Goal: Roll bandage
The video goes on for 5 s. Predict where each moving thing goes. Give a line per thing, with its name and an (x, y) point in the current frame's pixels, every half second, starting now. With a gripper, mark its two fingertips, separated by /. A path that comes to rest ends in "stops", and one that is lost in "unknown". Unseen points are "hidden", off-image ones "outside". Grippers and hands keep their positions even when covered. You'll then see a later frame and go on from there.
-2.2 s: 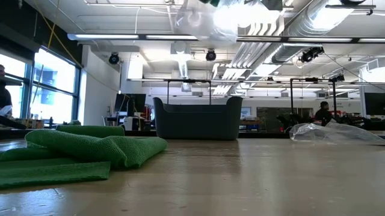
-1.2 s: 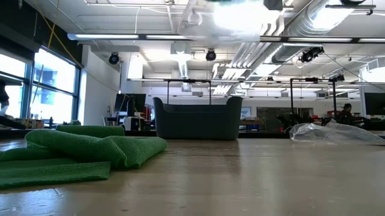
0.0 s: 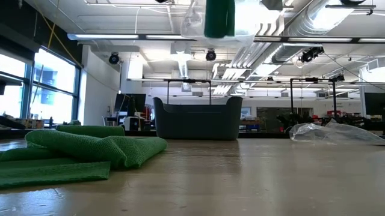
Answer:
rolled green bandage: (220, 16) (222, 17) (225, 18) (229, 19) hidden hidden hidden hidden hidden (232, 0) hidden
clear plastic bag: (220, 14) (223, 14) (225, 14) (229, 13) (235, 6) (241, 0) hidden hidden hidden (236, 0) (246, 0)

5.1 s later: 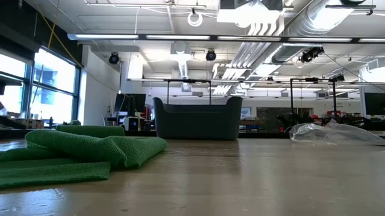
rolled green bandage: hidden hidden hidden (263, 2) (259, 3) (255, 5) (254, 7) (250, 11) (254, 9) stops
clear plastic bag: (248, 0) (242, 0) hidden (261, 1) (260, 1) (260, 2) (260, 3) (257, 5) (262, 4) stops

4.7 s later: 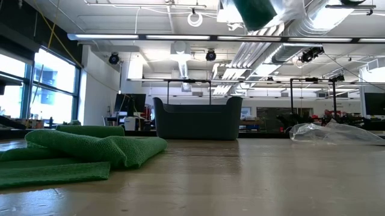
rolled green bandage: (254, 9) (252, 10) (251, 9) (249, 8) (244, 5) (247, 5) (250, 3) (260, 1) (254, 1) (260, 3) (260, 2)
clear plastic bag: (262, 4) (259, 5) (259, 4) (257, 4) (253, 2) (254, 2) (254, 1) (257, 0) (253, 1) (266, 1) (266, 1)

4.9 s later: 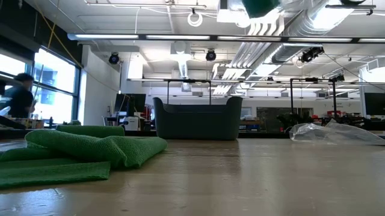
rolled green bandage: (260, 2) (263, 2) (260, 5) (231, 9) (187, 29) (179, 62) (170, 96) (179, 110) hidden hidden hidden
clear plastic bag: (266, 1) (268, 1) (269, 2) (240, 7) (193, 26) (183, 59) (172, 92) (185, 106) hidden hidden hidden
left gripper: outside outside outside outside outside outside (169, 91)/(172, 89) (160, 84)/(170, 79) (148, 57)/(157, 49) (134, 62)/(144, 54) (122, 70)/(134, 61)

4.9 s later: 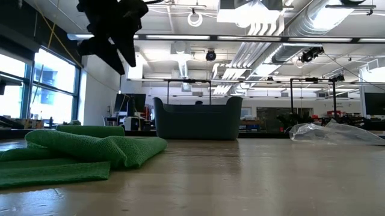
left gripper: (123, 74)/(134, 67) (122, 50)/(131, 37) (73, 92)/(96, 75) (63, 115)/(88, 102) (59, 130)/(84, 120) (64, 133)/(88, 128) (64, 135)/(89, 131) (70, 132)/(94, 126) (70, 134)/(94, 128) (75, 134)/(97, 127) (82, 134)/(101, 124)
right gripper: outside (213, 0)/(218, 8) (200, 34)/(208, 53) (190, 43)/(199, 63) (185, 48)/(195, 69) (188, 48)/(198, 70) (190, 44)/(200, 67) (192, 42)/(201, 66) stops

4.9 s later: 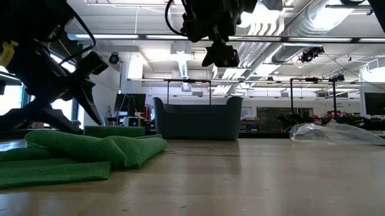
long green bandage strip: (82, 155) (82, 155) (82, 154) (90, 150) (110, 141) (153, 99) (200, 43) (199, 29) (188, 49) (190, 54) (173, 59)
left gripper: (81, 134)/(100, 124) (85, 134)/(104, 125) (89, 134)/(107, 126) (99, 124)/(113, 118) (117, 98)/(123, 95) outside outside outside outside outside outside
right gripper: (192, 42)/(202, 66) (192, 42)/(202, 66) (192, 42)/(202, 66) (194, 39)/(203, 63) (198, 31)/(206, 55) outside outside outside outside outside outside

